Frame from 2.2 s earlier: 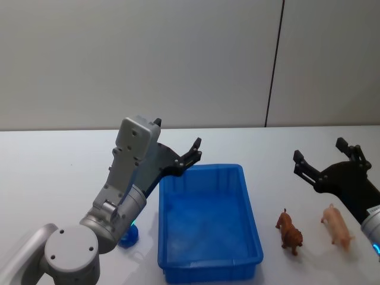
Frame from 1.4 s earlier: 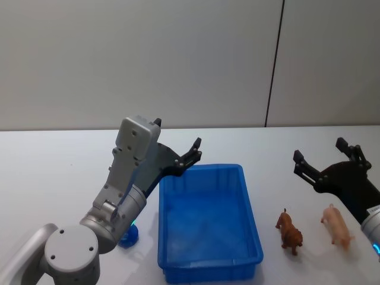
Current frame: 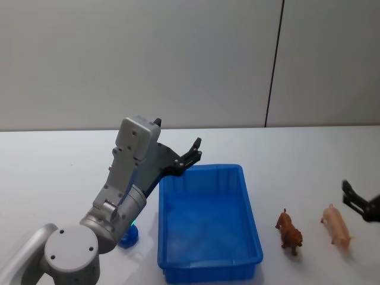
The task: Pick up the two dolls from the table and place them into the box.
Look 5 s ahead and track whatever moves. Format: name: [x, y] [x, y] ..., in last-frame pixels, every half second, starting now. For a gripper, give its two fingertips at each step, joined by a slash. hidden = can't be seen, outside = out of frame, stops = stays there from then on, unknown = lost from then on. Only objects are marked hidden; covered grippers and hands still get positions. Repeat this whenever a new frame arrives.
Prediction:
pink toy pig: [337, 227] [337, 227] [337, 227] [337, 227] [337, 226] [335, 224] [335, 223] [332, 216] [335, 186] [313, 161] [262, 182]
robot's right gripper: [344, 186]/outside [350, 210]/outside [330, 221]/[365, 205] [322, 227]/[357, 214] [318, 228]/[354, 218] [314, 228]/[349, 220] [319, 227]/[340, 222] [324, 221]/[337, 218] [326, 191]/[340, 188] [304, 167]/[318, 162] [261, 181]/[274, 175]

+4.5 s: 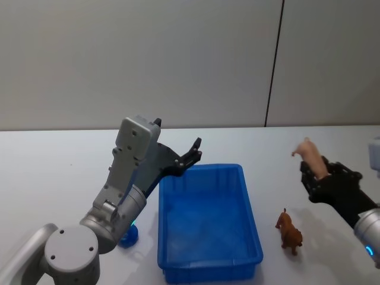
pink toy pig: [313, 161] [262, 182] [222, 214] [204, 239] stops
robot's right gripper: [304, 167]/[318, 162] [261, 181]/[274, 175] [210, 219]/[222, 210] [189, 232]/[212, 215] [199, 221]/[232, 199] [252, 208]/[285, 189] [287, 222]/[319, 200] [302, 243]/[333, 218] [295, 255]/[324, 230] [281, 252]/[310, 230] [275, 244]/[297, 228]

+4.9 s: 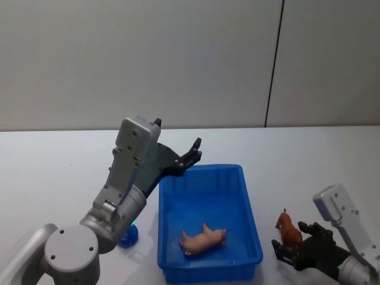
pink toy pig: [203, 241] [203, 241] [203, 241] [203, 241] [203, 241] [199, 244] [193, 249] stops
brown toy lion: [290, 232] [286, 215] [283, 198] [279, 180] [250, 183] [225, 204] [212, 221] stops
robot's left gripper: [159, 120]/[197, 139] [159, 120]/[197, 139] [159, 120]/[197, 139] [159, 120]/[197, 139] [159, 120]/[197, 139] [159, 120]/[197, 139] [159, 120]/[197, 139] [159, 120]/[197, 139] [154, 125]/[192, 143] [124, 151]/[163, 166] [102, 193]/[141, 204]
robot's right gripper: [275, 246]/[300, 228] [278, 240]/[291, 231] [283, 222]/[297, 213] [272, 192]/[286, 182] [243, 191]/[256, 179] [218, 212]/[234, 195] [210, 219]/[234, 193] [236, 190]/[263, 168] [279, 178]/[310, 165] [316, 179]/[348, 172] [328, 181]/[362, 177]

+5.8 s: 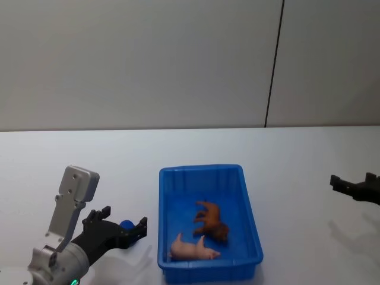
round blue toy: [126, 235] [126, 235] [126, 235] [126, 235] [126, 234] [125, 233] [121, 218] [128, 184] [150, 168] [180, 165] [192, 216]
robot's left gripper: [109, 208]/[144, 219] [104, 221]/[138, 232] [108, 215]/[140, 226] [116, 215]/[147, 227] [117, 220]/[144, 230] [121, 223]/[138, 230] [117, 211]/[132, 217] [122, 173]/[134, 178] [150, 151]/[159, 155] [186, 156]/[193, 159] [207, 162]/[223, 170]

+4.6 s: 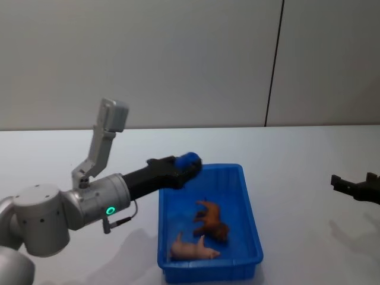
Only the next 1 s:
round blue toy: [186, 164] [193, 229] [193, 229]
robot's left gripper: [191, 158]/[200, 162] [206, 161]/[225, 170] [188, 144]/[213, 157]

